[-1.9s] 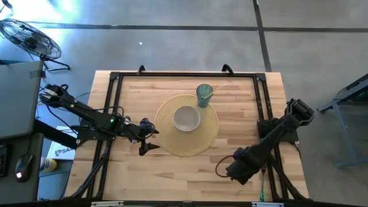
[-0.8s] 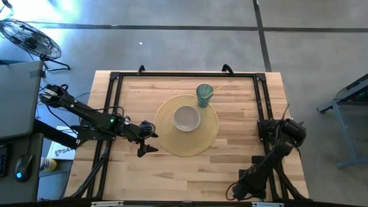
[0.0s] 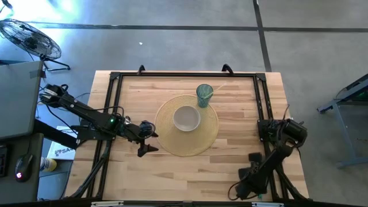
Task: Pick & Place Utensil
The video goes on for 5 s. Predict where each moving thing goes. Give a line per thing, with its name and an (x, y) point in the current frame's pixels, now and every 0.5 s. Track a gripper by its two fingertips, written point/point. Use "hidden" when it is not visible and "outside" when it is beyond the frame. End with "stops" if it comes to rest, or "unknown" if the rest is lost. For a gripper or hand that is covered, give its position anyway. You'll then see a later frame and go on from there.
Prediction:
green-handled fork: (261, 182) (258, 179) (254, 177) (253, 175) (251, 175) (244, 170) (213, 147) (200, 132) (193, 124) (191, 123) (187, 121)
robot's left gripper: (158, 137)/(159, 150) (159, 136)/(159, 149) (158, 137)/(159, 150) (158, 137)/(159, 150) (158, 137)/(159, 150) (158, 137)/(159, 150) (154, 145)/(152, 158) (152, 137)/(151, 149) (152, 137)/(151, 149) (152, 136)/(151, 149) (155, 121)/(158, 134)
robot's right gripper: (260, 174)/(259, 167) (244, 171)/(244, 165) (245, 174)/(247, 170) (243, 171)/(245, 168) (242, 171)/(244, 169) (237, 167)/(237, 167) (202, 142)/(202, 142) (190, 122)/(190, 122) (188, 122)/(188, 121) (185, 120)/(185, 120) (184, 119)/(184, 119)

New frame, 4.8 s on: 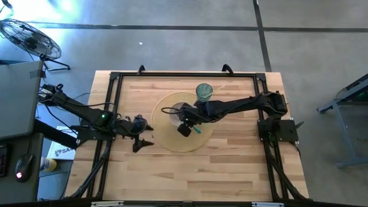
green-handled fork: (190, 122) (184, 119) (179, 116) (179, 114) (179, 111) (178, 109) (167, 109) (158, 118) (160, 129) (160, 130) (165, 130)
robot's left gripper: (154, 130)/(154, 144) (157, 115)/(161, 128) (163, 102)/(170, 118) (166, 97)/(171, 106) (167, 99)/(168, 99) (166, 96)/(166, 97) (152, 92)/(152, 92) (153, 107)/(153, 107) (159, 112)/(159, 112) (158, 114)/(158, 114) (158, 111)/(157, 116)
robot's right gripper: (184, 120)/(184, 119) (182, 116)/(182, 116) (172, 109)/(172, 109) (173, 104)/(173, 104) (173, 102)/(173, 102) (172, 103)/(173, 102) (172, 122)/(172, 117) (171, 145)/(167, 144) (164, 150)/(162, 150) (162, 149)/(161, 150) (164, 151)/(164, 151)

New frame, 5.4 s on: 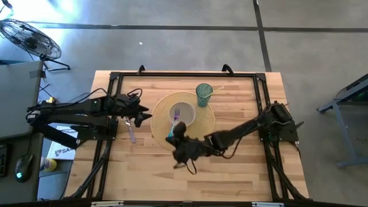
green-handled fork: (173, 125) (175, 123) (179, 123) stops
robot's left gripper: (149, 110)/(152, 115) (150, 115)/(153, 120) (150, 115)/(153, 120) (150, 115)/(153, 120) (151, 116)/(153, 121) (151, 116)/(153, 121) (145, 131)/(147, 136) (131, 133)/(131, 142) (135, 137)/(133, 146) (136, 137)/(132, 145) (136, 133)/(130, 139)
robot's right gripper: (166, 139)/(166, 139) (168, 128)/(168, 128) (173, 130)/(173, 130) (174, 131)/(174, 130) (174, 133)/(174, 131) (175, 136)/(175, 132) (179, 138)/(179, 134) (181, 138)/(182, 134) stops

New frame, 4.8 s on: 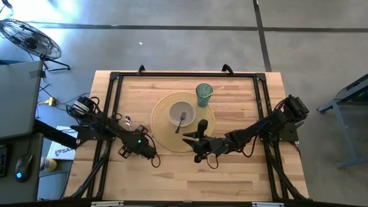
purple-handled spoon: (131, 129) (131, 130) (132, 130) hidden hidden (152, 144) (153, 145) (154, 145) (154, 143) (161, 130) (176, 115)
robot's left gripper: (136, 136)/(131, 143) (135, 134)/(131, 138) (136, 135)/(134, 137) (147, 143)/(145, 144) (155, 138)/(155, 138) (149, 141)/(148, 145) (155, 144)/(153, 150) (154, 144)/(153, 148) (152, 142)/(151, 144) (164, 133)/(164, 135) (185, 112)/(184, 114)
robot's right gripper: (183, 139)/(183, 135) (183, 139)/(183, 135) (184, 142)/(185, 138) (192, 141)/(192, 137) (203, 147)/(204, 143) (202, 147)/(203, 143) (201, 146)/(202, 142) (201, 147)/(202, 143) (205, 151)/(206, 147) stops

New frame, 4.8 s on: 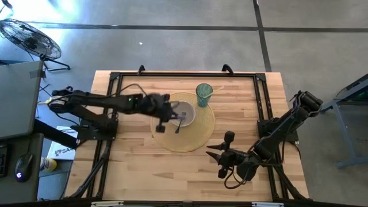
purple-handled spoon: (172, 114) (182, 115) (185, 116) (187, 116) stops
robot's left gripper: (178, 116)/(177, 119) (190, 113)/(190, 115) (190, 115)/(189, 117) (189, 114)/(189, 117) (191, 111)/(191, 114) (182, 107)/(182, 112) (164, 105)/(164, 107) (146, 103)/(146, 105) (140, 104)/(140, 106) (141, 108)/(141, 109) (143, 111)/(143, 113)
robot's right gripper: (206, 152)/(207, 147) (206, 153)/(207, 148) (207, 153)/(207, 148) (206, 155)/(207, 150) (206, 155)/(207, 150) (203, 152)/(203, 148) (196, 149)/(196, 145) (188, 143)/(187, 140) (185, 135)/(185, 135) (192, 126)/(192, 126) (201, 126)/(201, 126)

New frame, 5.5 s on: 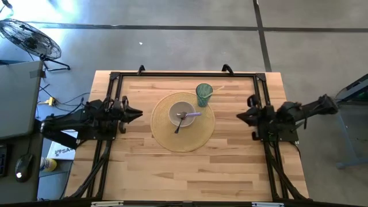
robot's left gripper: (143, 112)/(142, 114) (142, 114)/(142, 116) (144, 115)/(144, 117) (146, 119)/(146, 121) (146, 120)/(146, 120) (146, 118)/(146, 118) (146, 125)/(146, 125) stops

